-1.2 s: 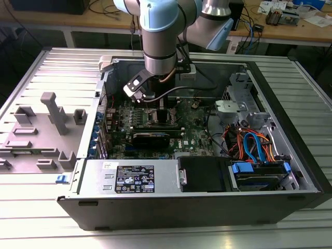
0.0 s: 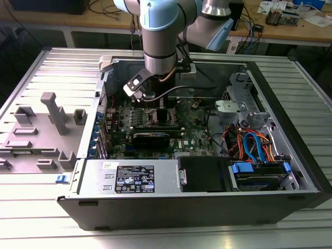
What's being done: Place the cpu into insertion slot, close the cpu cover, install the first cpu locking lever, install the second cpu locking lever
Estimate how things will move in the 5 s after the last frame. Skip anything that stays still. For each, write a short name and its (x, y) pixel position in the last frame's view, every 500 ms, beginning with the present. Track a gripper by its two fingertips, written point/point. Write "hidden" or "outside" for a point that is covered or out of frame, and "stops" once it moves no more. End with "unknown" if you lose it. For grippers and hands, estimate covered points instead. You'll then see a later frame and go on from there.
gripper: (162, 124)/(162, 111) (162, 121)/(161, 109) (161, 116)/(161, 110) (160, 112)/(160, 112) (160, 112)/(160, 112) (160, 112)/(160, 112) (160, 112)/(160, 112) (160, 112)/(160, 112) (161, 110)/(161, 110) (161, 108)/(161, 108) (161, 108)/(161, 107)

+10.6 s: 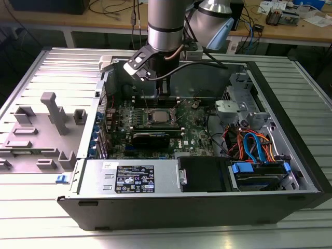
gripper: (161, 103)/(161, 103) (161, 103)/(161, 103) (161, 102)/(161, 102) (161, 102)/(161, 102) (165, 100)/(165, 100) (169, 101)/(169, 101) (170, 101)/(170, 101) (170, 101)/(170, 101) stops

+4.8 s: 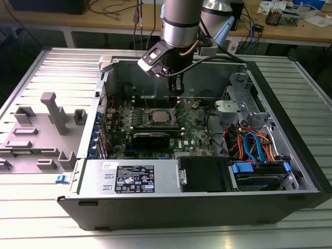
gripper: (172, 101)/(172, 101) (173, 101)/(173, 101) (174, 101)/(174, 101) (175, 101)/(175, 101) (176, 101)/(176, 101) (178, 101)/(178, 101) (179, 101)/(179, 101) (181, 101)/(181, 101) (182, 101)/(182, 101) (183, 101)/(183, 101) (185, 101)/(185, 101)

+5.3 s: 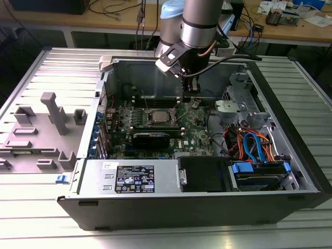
gripper: (186, 101)/(186, 101) (187, 101)/(187, 101) (188, 101)/(188, 101) (190, 101)/(190, 101) (193, 101)/(193, 101) (194, 103)/(194, 103) (194, 106)/(194, 106) (192, 107)/(192, 107) stops

